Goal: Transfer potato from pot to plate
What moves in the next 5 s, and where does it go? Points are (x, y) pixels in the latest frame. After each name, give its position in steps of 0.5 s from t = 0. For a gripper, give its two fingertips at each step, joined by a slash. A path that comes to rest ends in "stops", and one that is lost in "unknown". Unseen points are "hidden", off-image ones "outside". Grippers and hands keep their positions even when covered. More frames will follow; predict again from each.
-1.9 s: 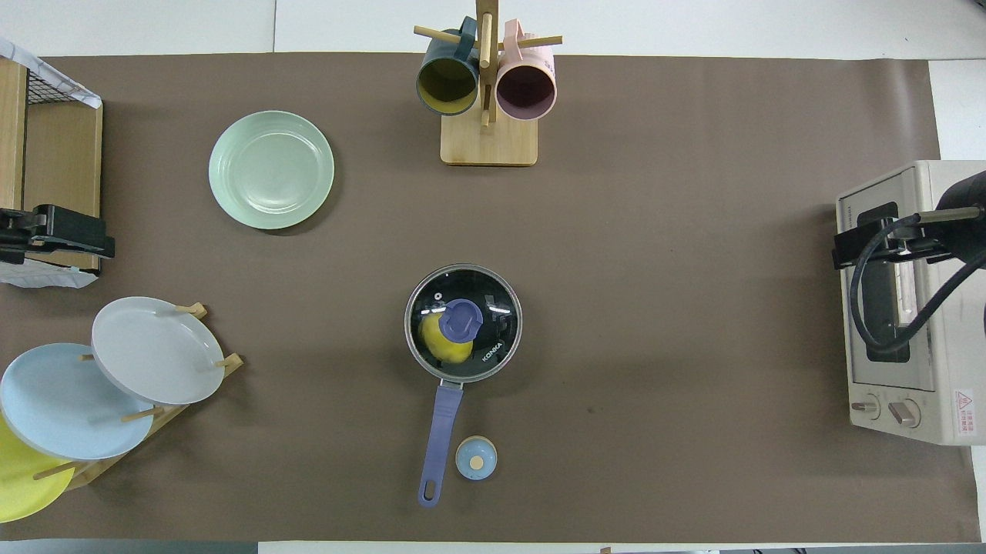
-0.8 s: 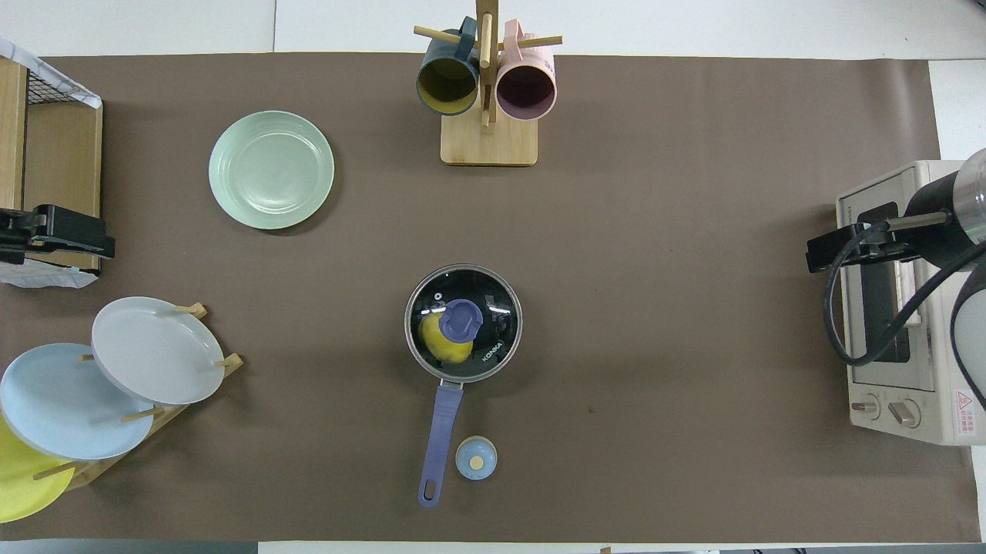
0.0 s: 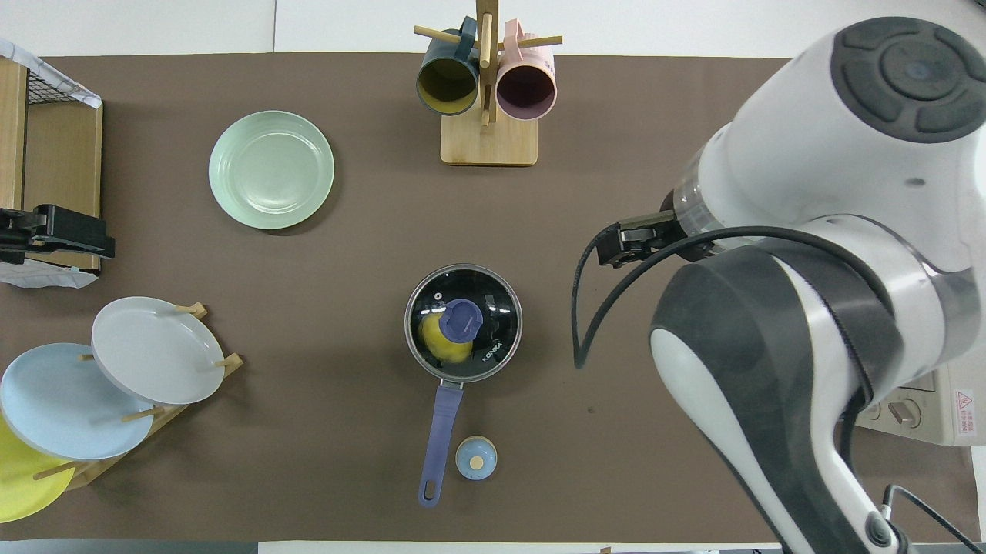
glass lid with purple knob: (464, 322) (464, 322) (464, 322) hidden hidden hidden hidden hidden (468, 311) (508, 281) (623, 227)
robot's left gripper: (103, 246)/(18, 252) (103, 246)/(18, 252) (103, 246)/(18, 252) (103, 246)/(18, 252) (103, 246)/(18, 252) (103, 246)/(18, 252) (103, 246)/(17, 252) (100, 245)/(15, 253) (98, 245)/(12, 253) (123, 243)/(38, 254) (236, 245)/(152, 266)
robot's right gripper: (702, 246)/(625, 258) (581, 259)/(505, 263) (478, 290)/(409, 295) (479, 296)/(417, 306) (487, 305)/(426, 316) (488, 306)/(429, 319) (480, 307)/(438, 317) (479, 307)/(438, 316) (475, 300)/(433, 309) (526, 256)/(481, 267) (646, 203)/(603, 219)

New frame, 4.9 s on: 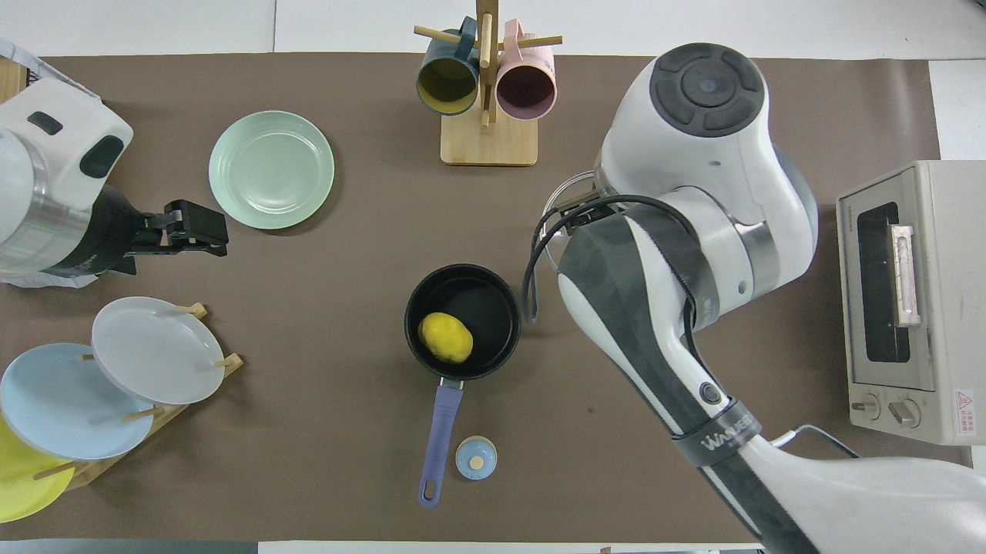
glass lid with purple knob: (602, 231) (719, 211) (735, 232) (741, 248) (741, 251) (743, 247) (744, 249) stops
robot's left gripper: (216, 243)/(131, 263) (311, 265)/(229, 291) (409, 278)/(339, 307) (453, 254)/(402, 291) (469, 274)/(425, 314) (476, 303)/(437, 345) (478, 313)/(442, 356) (478, 314)/(442, 357) (468, 294)/(433, 339) (469, 299)/(434, 345) (468, 302)/(435, 347)
robot's right gripper: (626, 210)/(583, 225) (744, 182)/(706, 201) (753, 209)/(718, 227) (759, 228)/(726, 246) (758, 231)/(725, 249) (760, 221)/(727, 240) (762, 229)/(730, 248) (775, 228)/(727, 254) (801, 212)/(746, 237) (825, 218)/(759, 242) (853, 240)/(780, 261)

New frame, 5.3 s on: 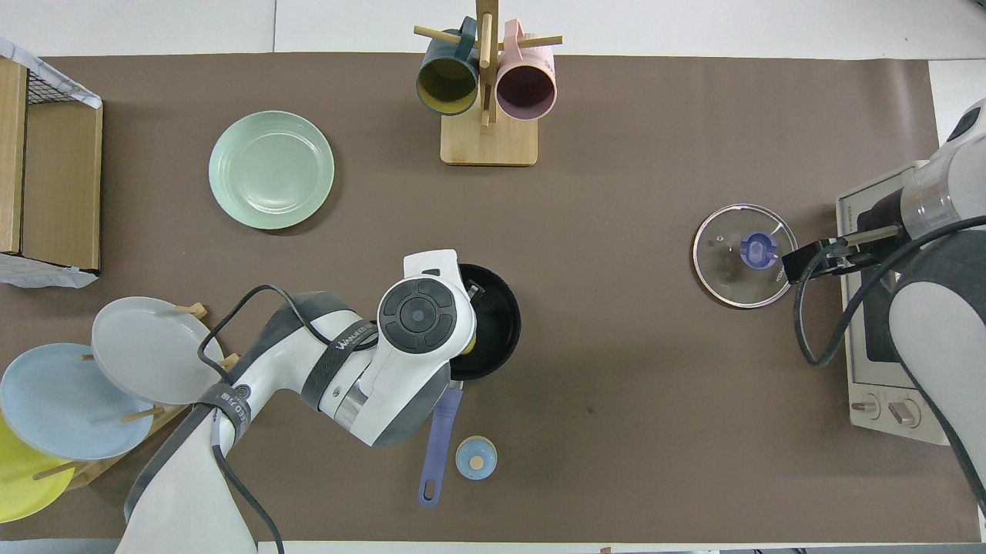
yellow potato: (448, 332) (451, 328) (456, 322) (449, 314) (376, 266) (281, 218) (238, 184) (248, 161) (266, 156) (292, 136) (294, 134)
robot's left gripper: (468, 303)/(436, 346) (462, 308)/(440, 338) (467, 300)/(444, 330) (460, 291)/(434, 323) (389, 238)/(357, 270) (283, 200)/(247, 226) (245, 163)/(210, 184) (262, 145)/(229, 163) (270, 142)/(225, 167) (220, 144)/(160, 169) (130, 143)/(52, 168)

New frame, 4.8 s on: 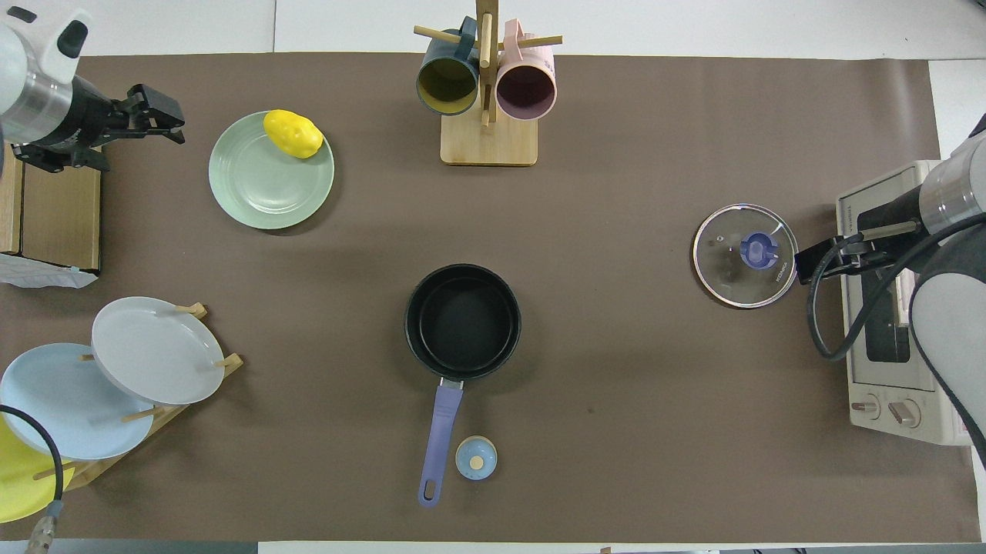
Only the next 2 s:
robot's left gripper: (170, 134)/(100, 160) (76, 193)/outside (99, 240)/(8, 256) (115, 217)/(30, 231) (128, 248)/(45, 261)

